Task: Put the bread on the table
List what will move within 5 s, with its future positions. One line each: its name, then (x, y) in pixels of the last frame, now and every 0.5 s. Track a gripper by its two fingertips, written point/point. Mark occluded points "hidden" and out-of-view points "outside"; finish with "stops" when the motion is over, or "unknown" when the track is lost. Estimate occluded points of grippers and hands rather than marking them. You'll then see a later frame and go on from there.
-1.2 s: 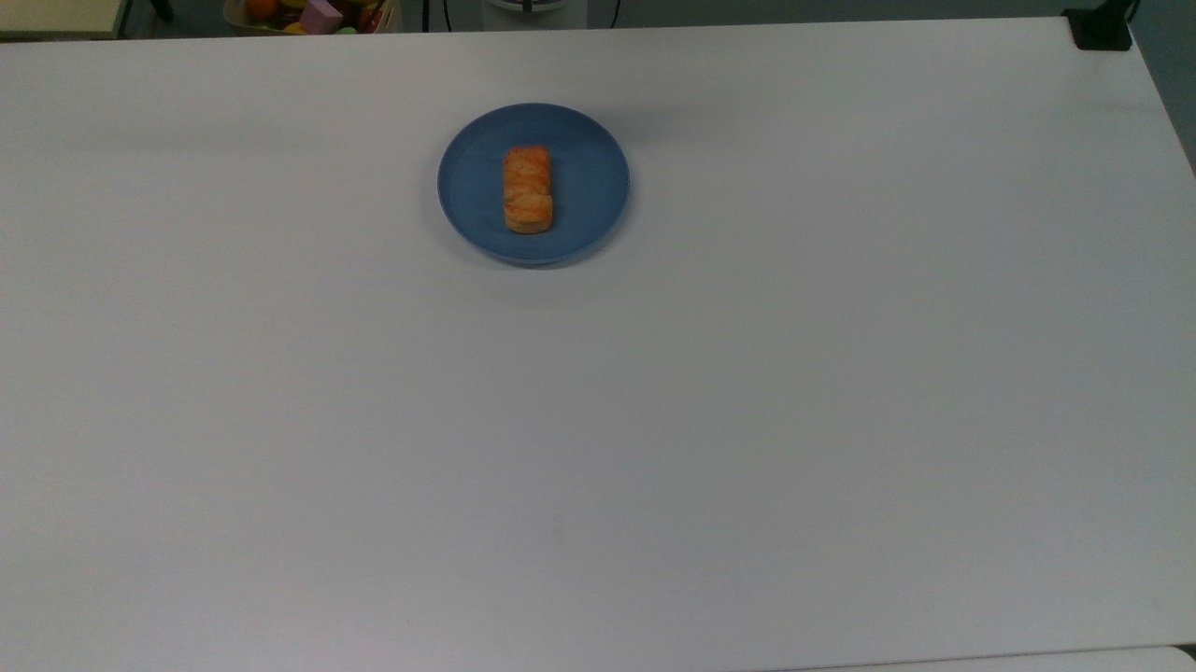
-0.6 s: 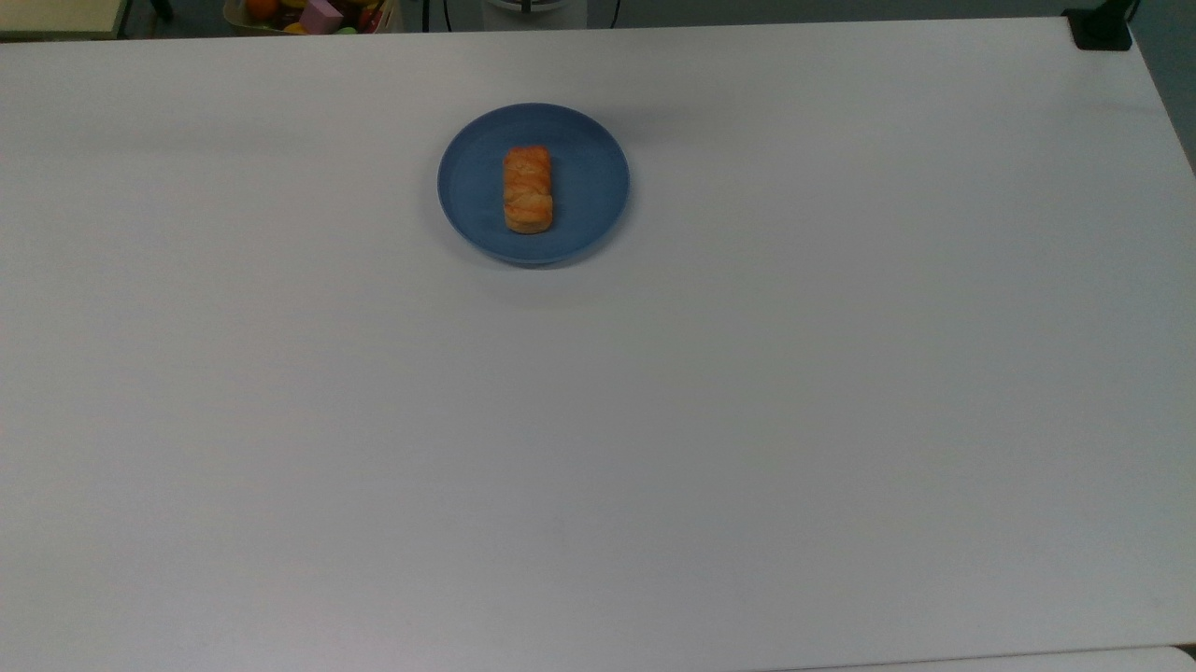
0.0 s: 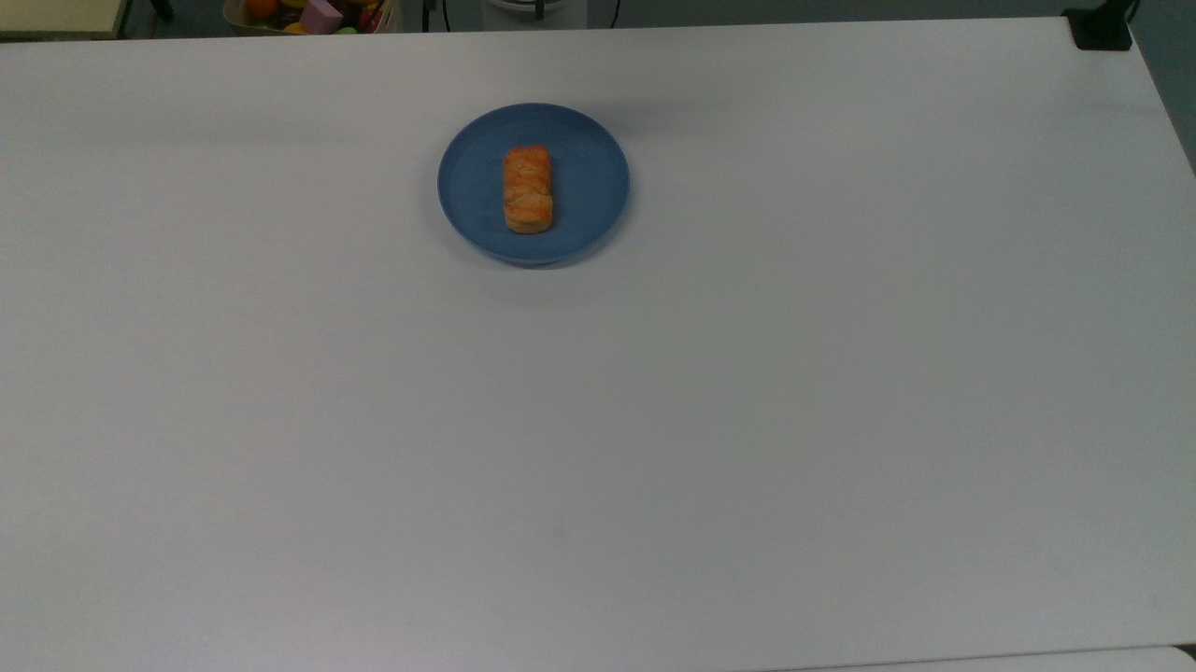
golden bread roll: (529, 189) (529, 189) (529, 189) (529, 189) (528, 189) (525, 181) (514, 138) (507, 85) (573, 86) (675, 103) (699, 129)
gripper: (437, 2)/(534, 11) (453, 89)/(540, 95) (471, 147)/(551, 151) (489, 185)/(565, 186) (504, 194)/(553, 195) (516, 194)/(540, 194) (501, 137)/(526, 138) (485, 79)/(514, 81) (562, 81)/(591, 83) (673, 101)/(698, 101) (689, 135)/(713, 134)

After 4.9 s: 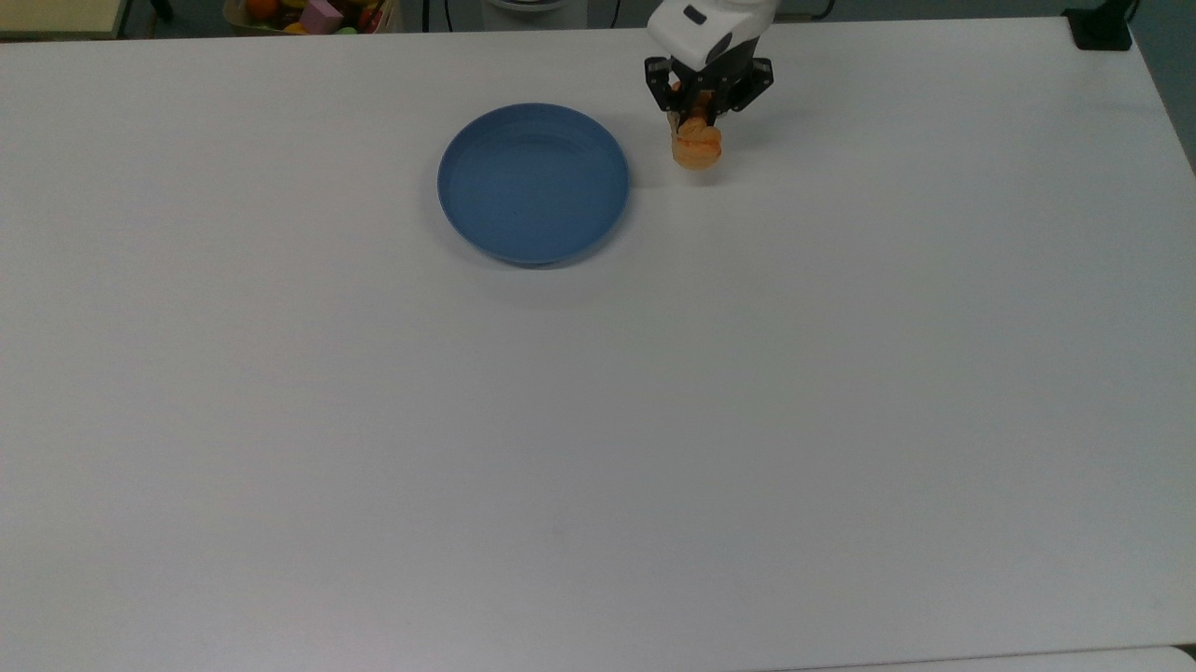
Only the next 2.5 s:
gripper: (686, 130)/(710, 129) (697, 144)/(723, 144) (672, 143)/(743, 142) (648, 126)/(727, 127) (502, 56)/(599, 59) outside

